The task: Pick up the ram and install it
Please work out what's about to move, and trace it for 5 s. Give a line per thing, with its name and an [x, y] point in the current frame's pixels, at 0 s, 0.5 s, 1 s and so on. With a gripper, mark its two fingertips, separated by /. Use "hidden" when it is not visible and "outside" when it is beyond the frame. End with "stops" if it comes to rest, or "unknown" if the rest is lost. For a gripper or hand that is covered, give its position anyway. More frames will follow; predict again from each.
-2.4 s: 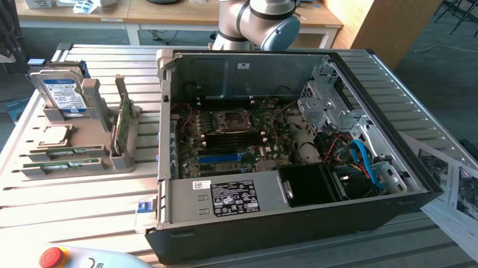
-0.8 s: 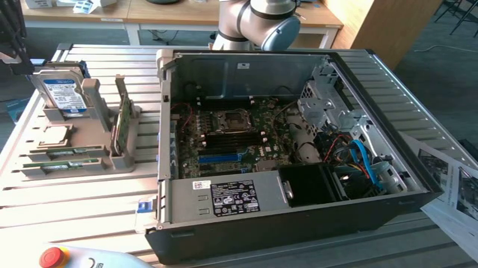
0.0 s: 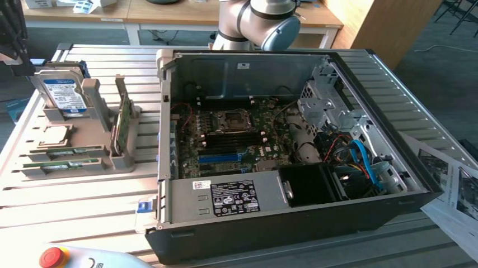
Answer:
gripper: [29, 76]/[29, 77] [32, 80]/[32, 80] [34, 84]/[34, 84] [36, 86]/[36, 87] [37, 88]/[37, 89] [41, 94]/[41, 94] stops

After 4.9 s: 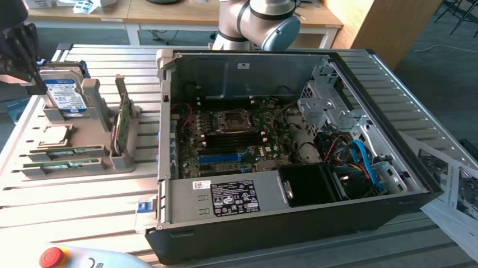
gripper: [41, 94]/[41, 95] [42, 91]/[40, 98] [43, 91]/[39, 98] [43, 91]/[40, 99] [44, 93]/[41, 100] [46, 95]/[43, 103] [48, 98]/[45, 106] [49, 101]/[46, 109] [51, 104]/[48, 111] [52, 105]/[49, 113] [53, 107]/[50, 115]

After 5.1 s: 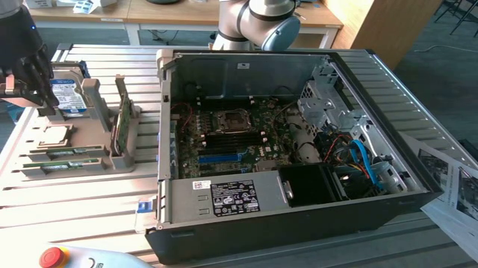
gripper: [53, 107]/[50, 115] [54, 109]/[51, 117] [54, 110]/[52, 118] [55, 110]/[52, 118] [55, 110]/[52, 118] [55, 111]/[53, 119] [56, 111]/[53, 119] [56, 112]/[54, 120] [57, 114]/[55, 122] stops

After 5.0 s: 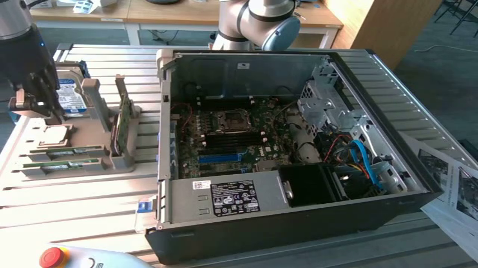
gripper: [59, 117]/[56, 125] [60, 118]/[57, 126] [60, 119]/[58, 127] [61, 120]/[58, 128] [61, 121]/[59, 129] [62, 122]/[60, 130] [63, 123]/[61, 131] stops

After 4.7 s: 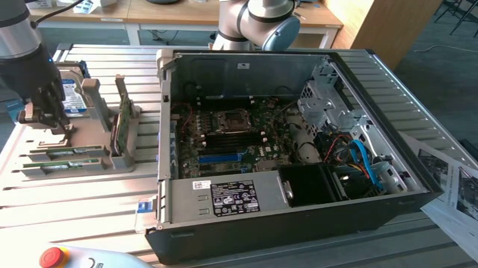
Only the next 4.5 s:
gripper: [64, 126]/[62, 134] [64, 127]/[61, 135] [63, 128]/[61, 136] [63, 129]/[60, 137] [62, 131]/[60, 139] [62, 133]/[59, 141] stops

